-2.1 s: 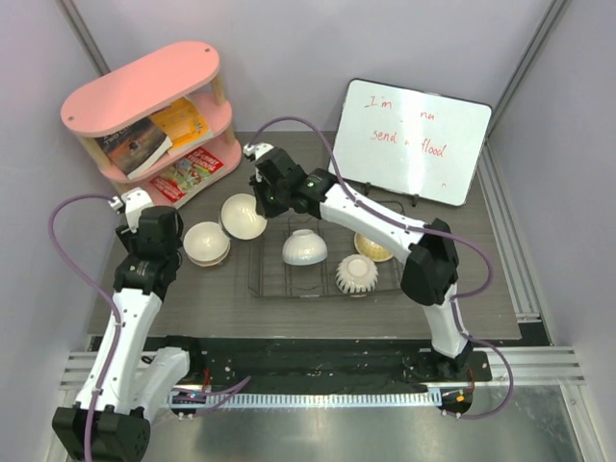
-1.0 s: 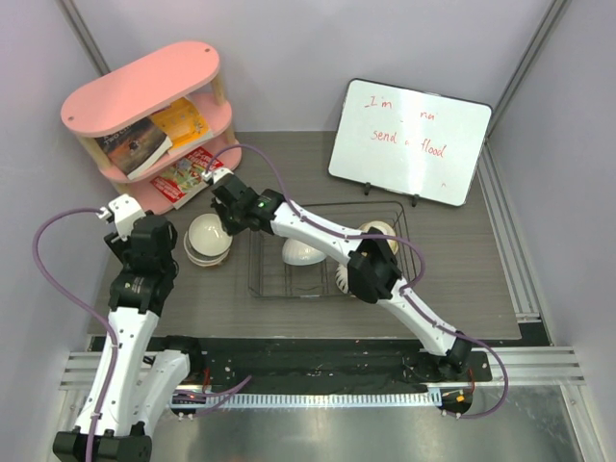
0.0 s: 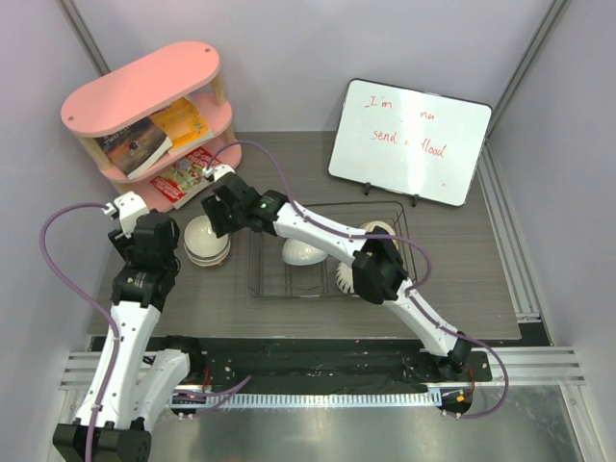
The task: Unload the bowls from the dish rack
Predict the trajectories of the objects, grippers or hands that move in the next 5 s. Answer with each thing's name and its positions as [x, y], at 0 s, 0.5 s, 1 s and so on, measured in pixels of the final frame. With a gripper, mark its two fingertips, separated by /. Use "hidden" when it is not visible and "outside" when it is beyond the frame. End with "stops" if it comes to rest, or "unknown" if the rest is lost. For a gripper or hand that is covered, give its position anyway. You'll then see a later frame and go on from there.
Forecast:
white bowl with dark stripes: [357, 274] [357, 274] [357, 274] [357, 274] [352, 276] [345, 279] [345, 279] [345, 279] [340, 276] stops
robot's left gripper: [132, 247]/[154, 235] [171, 236]/[189, 232] [225, 238]/[246, 243] [265, 244]/[283, 259] [281, 255]/[295, 274] [288, 251]/[301, 270] [294, 244]/[307, 264] [298, 240]/[311, 261] [292, 234]/[305, 253] [292, 233]/[303, 251] [291, 232]/[300, 248]
robot's right gripper: [213, 229]/[231, 219] [250, 202]/[274, 192] [334, 249]/[357, 246] [336, 254]/[359, 251] [333, 259]/[356, 256] [334, 261]/[357, 258] [334, 260]/[356, 258] [333, 260]/[355, 258] [332, 257]/[353, 256] stops

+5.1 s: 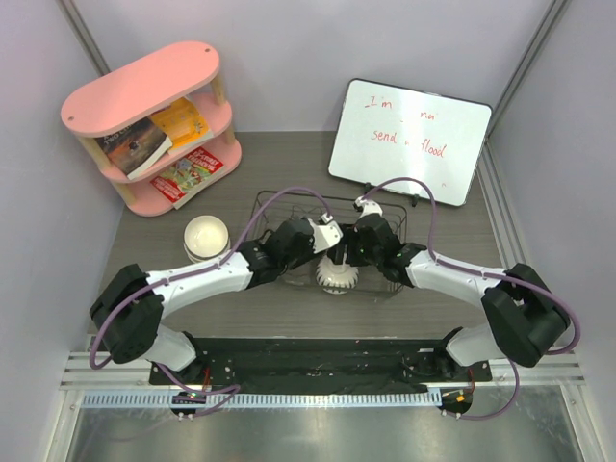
white bowl with dark stripes: [337, 274] [337, 274] [336, 280] [338, 286] [340, 288] [341, 287] [342, 286] [342, 287] [343, 286] [346, 286] [352, 292]
yellow patterned bowl: hidden [379, 250] [380, 257] [381, 262] [382, 264] [382, 264] [382, 264] [383, 265] [384, 266] [387, 269] [389, 273]
black wire dish rack: [330, 244] [333, 244] [333, 247] [334, 251] [334, 252] [335, 251] [336, 249] [337, 249] stops
robot's left gripper: [291, 233]/[299, 247] [298, 232]/[307, 244] [297, 226]/[311, 248] [286, 237]/[297, 262] [288, 231]/[299, 255] [287, 226]/[298, 250] [288, 224]/[299, 248] [296, 229]/[307, 253] [302, 226]/[313, 249] stops
robot's right gripper: [330, 256]/[349, 255] [329, 256]/[349, 255] [327, 262]/[349, 260] [329, 268]/[350, 266] [329, 270]/[351, 267] [330, 268]/[351, 266] [330, 268]/[352, 266] [330, 269]/[352, 266] [331, 268]/[353, 265] [332, 266]/[353, 264] [337, 270]/[358, 268]

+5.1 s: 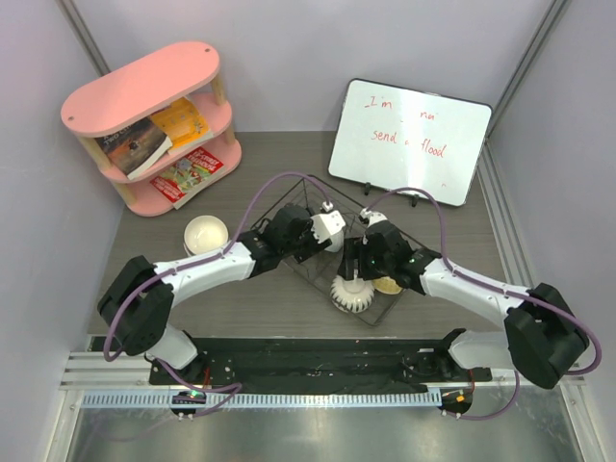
robot's left gripper: [304, 228]/[314, 245] [288, 213]/[305, 230] [271, 227]/[290, 240] [258, 234]/[279, 243] [253, 241]/[277, 245] [257, 246]/[280, 247] [260, 248]/[282, 247] [278, 244]/[279, 244] stops
robot's right gripper: [340, 272]/[361, 269] [345, 260]/[369, 254] [314, 244]/[339, 233] [316, 245]/[342, 229] [313, 247]/[338, 230] [318, 240]/[343, 222] [316, 239]/[342, 221] [318, 235]/[344, 218] [322, 233]/[346, 217] [322, 232]/[346, 216] [327, 235]/[349, 219]

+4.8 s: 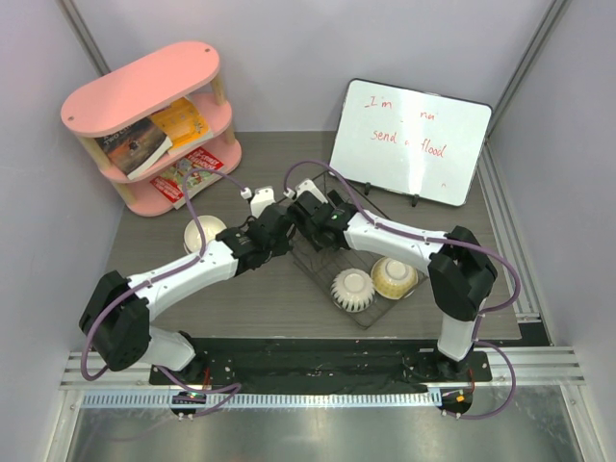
pale blue-white bowl: hidden hidden hidden [343, 229] [344, 228] [345, 228] hidden [349, 226] [352, 227] [355, 228] hidden
yellow patterned bowl: [395, 277] [395, 278] [396, 279] [396, 283] [397, 286] [399, 286] [402, 286] [403, 287] [405, 289] [406, 292] [402, 296]
black wire dish rack: [350, 246] [351, 247] [352, 247] [354, 249] [357, 250] [359, 250] [363, 249] [364, 249] [366, 250] stops
robot's left gripper: [281, 243]/[282, 243] [282, 243]/[283, 243] [283, 243]/[283, 243] [283, 243]/[284, 243] [285, 240]/[285, 240] [287, 240]/[287, 240] [290, 240]/[291, 240] [292, 239]/[293, 239] [294, 239]/[295, 239] [297, 238]/[297, 238] [288, 247]/[289, 247]
robot's right gripper: [326, 235]/[349, 218] [327, 235]/[350, 218] [329, 233]/[350, 217] [331, 232]/[351, 215] [336, 228]/[354, 213] [337, 228]/[355, 214] [338, 226]/[355, 213] [340, 222]/[356, 210] [341, 223]/[362, 206] [346, 224]/[363, 209] [375, 189]/[377, 188]

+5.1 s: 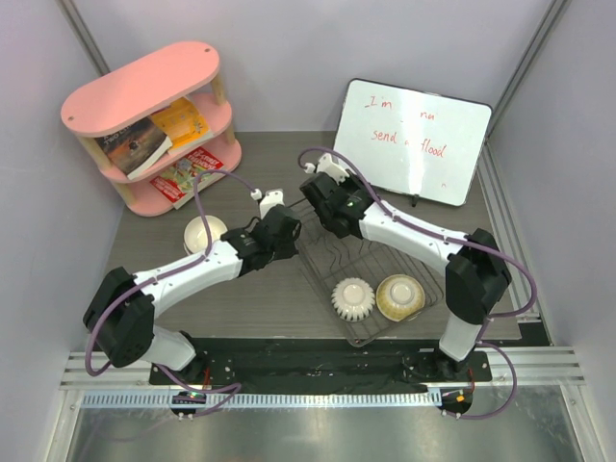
pale blue-white bowl: hidden hidden [346, 201] [332, 197] [321, 192] [316, 187] [297, 195] [265, 210] [217, 225] [201, 233] [200, 232]
white bowl with dark stripes: [353, 299] [353, 299] [353, 299] [344, 295] [343, 286] [350, 276] stops
yellow patterned bowl: [400, 297] [400, 297] [400, 297] [389, 291] [386, 278] [390, 264] [391, 263] [391, 263] hidden [391, 263] [391, 263]
black wire dish rack: [368, 253] [368, 253] [368, 253] [355, 249] [346, 244] [343, 239] stops
robot's left gripper: [289, 246]/[289, 246] [289, 246]/[289, 245] [286, 245]/[287, 245] [281, 243]/[282, 243] [271, 245]/[271, 245] [278, 243]/[281, 243] [255, 249]/[272, 247] [173, 234]/[197, 222] [146, 259]/[170, 246] stops
robot's right gripper: [373, 191]/[375, 189] [363, 198]/[365, 197] [371, 197]/[373, 196] [358, 180]/[360, 179] [332, 173]/[334, 172] [332, 171]/[334, 170] [338, 163]/[340, 162] [286, 195]/[288, 194] [234, 204]/[236, 202] [216, 217]/[217, 216] [212, 213]/[214, 211]

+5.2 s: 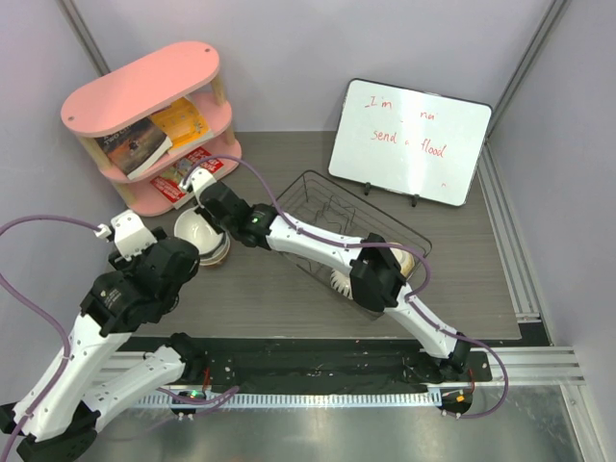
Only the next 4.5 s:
robot's left gripper: [146, 264]/[169, 251] [147, 265]/[170, 253] [161, 258]/[186, 248] [237, 237]/[258, 237] [311, 243]/[334, 254] [342, 255]/[362, 269] [335, 254]/[354, 267] [335, 265]/[352, 275] [336, 272]/[354, 280] [344, 273]/[363, 281]
robot's right gripper: [211, 215]/[214, 212] [209, 223]/[225, 209] [227, 201]/[248, 187] [324, 177]/[350, 172] [380, 214]/[407, 214] [401, 215]/[428, 218] [392, 248]/[417, 248] [394, 253]/[418, 253] stops

